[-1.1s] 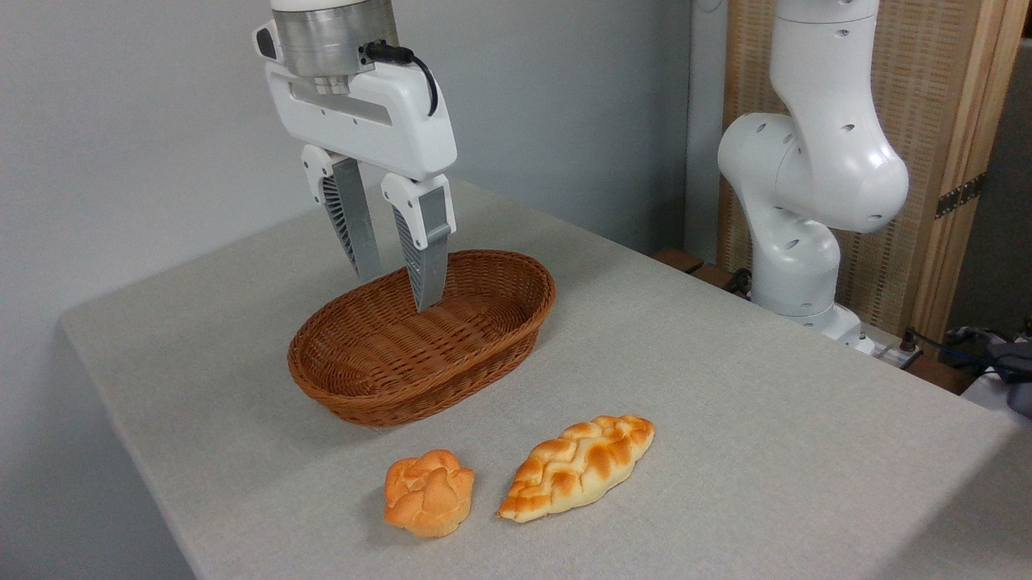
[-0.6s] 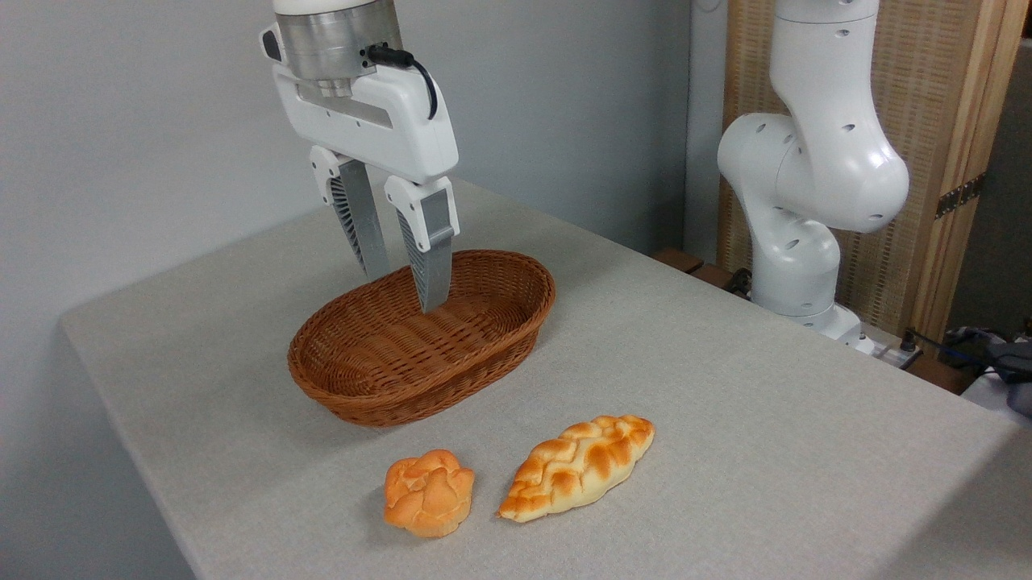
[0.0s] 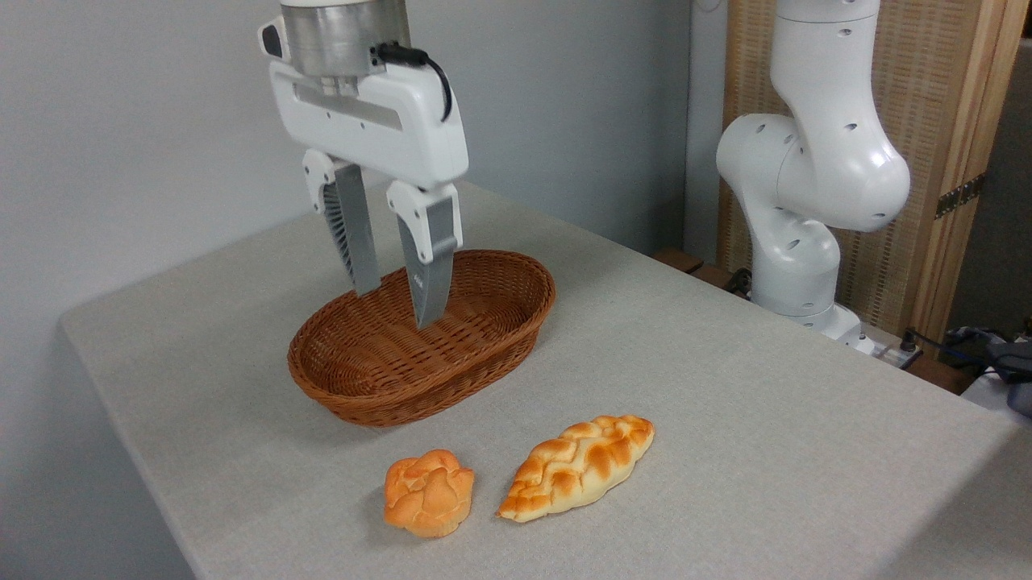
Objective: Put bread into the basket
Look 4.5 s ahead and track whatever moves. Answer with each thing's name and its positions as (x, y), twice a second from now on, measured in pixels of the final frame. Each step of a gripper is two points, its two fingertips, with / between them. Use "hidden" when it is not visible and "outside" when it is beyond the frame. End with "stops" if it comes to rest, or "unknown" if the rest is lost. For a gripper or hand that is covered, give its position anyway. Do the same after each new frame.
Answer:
round orange bread roll: (429, 493) (429, 493) (427, 491) (423, 488) (418, 479) (399, 431) (390, 345) (389, 329) (392, 364) (400, 361)
robot gripper: (368, 292)/(429, 325) (376, 441)/(447, 483) (410, 470)/(469, 501) (406, 477)/(463, 509) (405, 469)/(444, 492) (391, 419)/(422, 437) (389, 337)/(408, 350) (384, 318)/(399, 333) (360, 306)/(385, 338) (361, 285)/(403, 316)

